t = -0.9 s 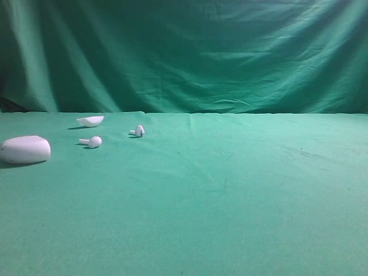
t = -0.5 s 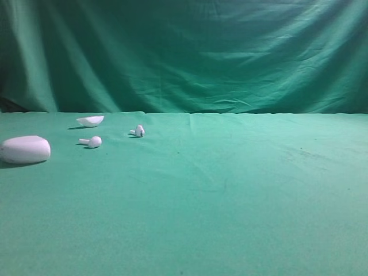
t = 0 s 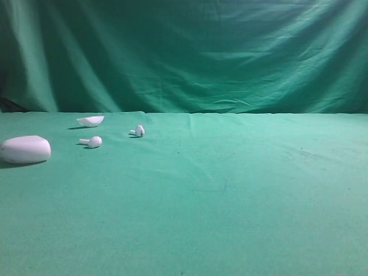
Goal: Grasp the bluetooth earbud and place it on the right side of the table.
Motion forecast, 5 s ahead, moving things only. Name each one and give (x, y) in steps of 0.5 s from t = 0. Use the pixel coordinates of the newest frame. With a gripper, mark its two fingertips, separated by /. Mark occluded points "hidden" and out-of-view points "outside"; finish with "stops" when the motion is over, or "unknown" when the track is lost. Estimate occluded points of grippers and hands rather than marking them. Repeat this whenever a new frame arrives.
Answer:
white bluetooth earbud: (138, 131) (138, 131) (138, 131) (138, 131) (138, 130) (138, 123) (139, 116) (139, 110) hidden (341, 36) (360, 143)
black robot gripper: outside outside outside outside (197, 71)/(204, 71) (174, 86)/(183, 85) (152, 100)/(163, 99) (133, 113)/(145, 112) outside (337, 38)/(351, 36) (352, 146)/(367, 145)

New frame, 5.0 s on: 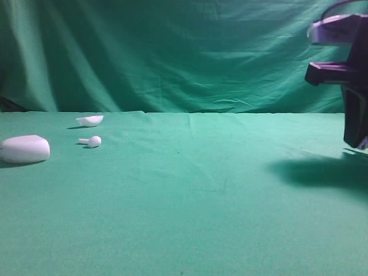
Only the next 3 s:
white bluetooth earbud: (360, 143) (352, 146) stops
black robot gripper: (352, 146)/(367, 145) (344, 152)/(365, 152) outside outside outside outside outside

